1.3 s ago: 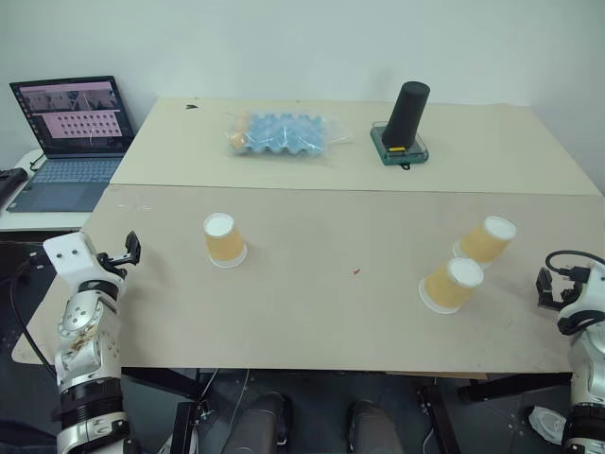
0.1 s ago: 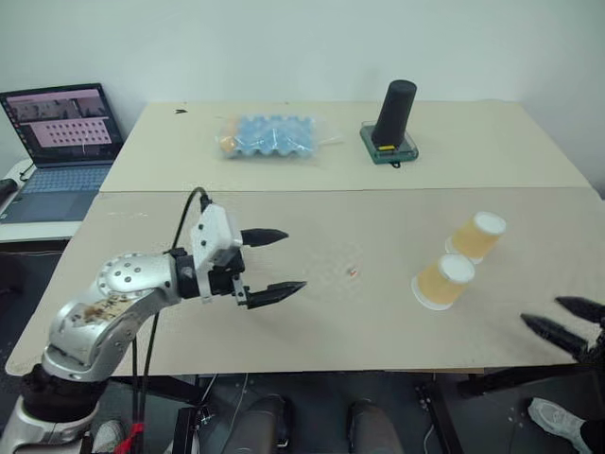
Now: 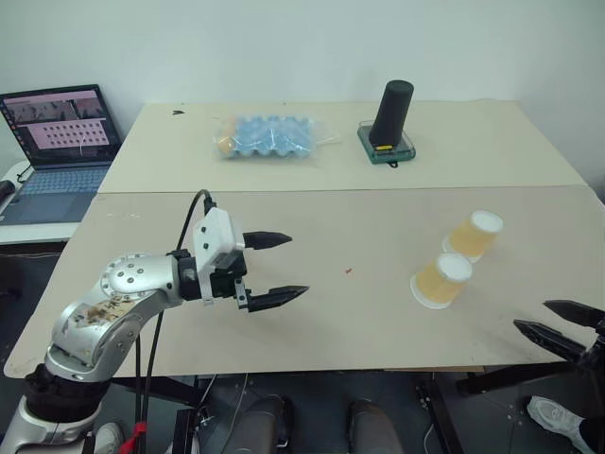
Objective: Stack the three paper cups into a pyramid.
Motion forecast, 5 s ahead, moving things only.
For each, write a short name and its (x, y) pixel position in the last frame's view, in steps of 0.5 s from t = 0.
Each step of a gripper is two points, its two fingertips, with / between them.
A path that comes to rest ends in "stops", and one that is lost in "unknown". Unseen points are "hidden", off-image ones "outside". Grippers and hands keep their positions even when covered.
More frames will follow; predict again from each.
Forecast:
yellow paper cup: (441, 282) (444, 282) (447, 283) (449, 283) (397, 270) (346, 258) (316, 251) (310, 252) (313, 252) stops
yellow paper cup: (474, 238) (477, 239) (480, 240) (482, 241) (479, 240) (476, 238) (467, 235) (462, 233) (463, 233) stops
right gripper: (512, 322)/(543, 303) (482, 306)/(513, 286) (451, 291)/(484, 269) (428, 276)/(457, 258) (379, 268)/(405, 246) (329, 260)/(353, 234) (299, 256)/(323, 227) (293, 261)/(315, 227) (314, 267)/(329, 234) (384, 274)/(405, 248) (452, 258)/(488, 249)

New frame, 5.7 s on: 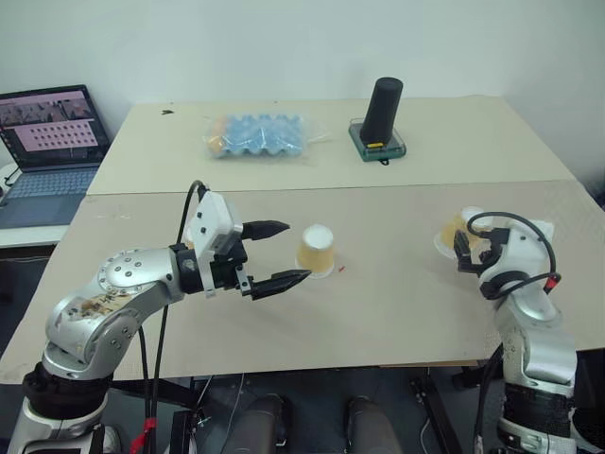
yellow paper cup: (463, 233) (463, 233) (460, 231) (420, 215) (367, 246) (356, 251) (359, 250) (362, 250) (363, 250) (365, 250) (356, 247)
right gripper: (458, 230)/(497, 228) (456, 214)/(493, 212) (455, 212)/(485, 209) (416, 202)/(444, 192) (361, 241)/(380, 217) (350, 248)/(366, 223) (355, 250)/(371, 223) (359, 252)/(375, 222) (370, 249)/(386, 219) (394, 259)/(410, 230) (380, 247)/(401, 221)

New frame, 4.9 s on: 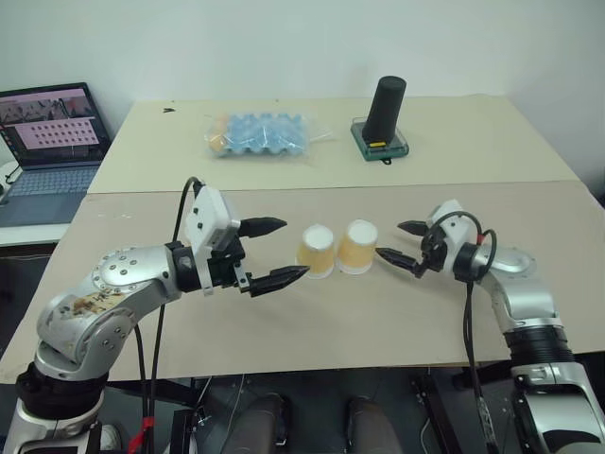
yellow paper cup: hidden hidden (207, 247) (214, 244) (218, 242) (218, 242) (217, 242) (216, 242) (228, 202) (294, 163) (361, 184)
left gripper: (311, 268)/(288, 222) (301, 248)/(273, 208) (291, 228)/(258, 194) (236, 229)/(186, 219) (232, 245)/(186, 233) (236, 233)/(193, 220) (235, 227)/(192, 216) (230, 221)/(198, 213) (242, 181)/(209, 170) (315, 137)/(286, 124) (389, 162)/(365, 141)
right gripper: (375, 249)/(397, 225) (399, 239)/(417, 202) (423, 228)/(438, 179) (367, 271)/(378, 221) (372, 270)/(385, 224) (391, 265)/(408, 225) (407, 261)/(425, 222) (420, 256)/(441, 219) (427, 253)/(449, 216) (433, 255)/(457, 221) (439, 264)/(467, 232)

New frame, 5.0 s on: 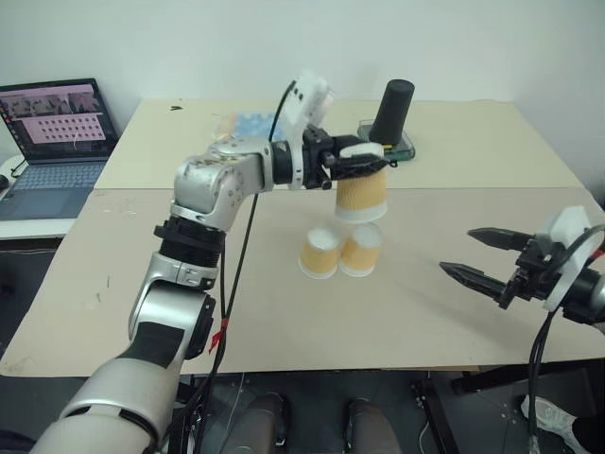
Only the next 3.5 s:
yellow paper cup: (361, 184) (357, 212) stops
left gripper: (389, 162)/(365, 141) (388, 202)/(375, 177) (388, 206)/(376, 178) (388, 212)/(372, 174) (381, 201)/(363, 166) (381, 201)/(363, 166) (375, 159)/(351, 122) (194, 145)/(148, 140)
right gripper: (439, 264)/(467, 232) (438, 263)/(468, 233) (437, 262)/(468, 232) (438, 260)/(468, 230) (439, 255)/(469, 225) (437, 256)/(467, 226) (439, 252)/(468, 221) (462, 223)/(503, 205)

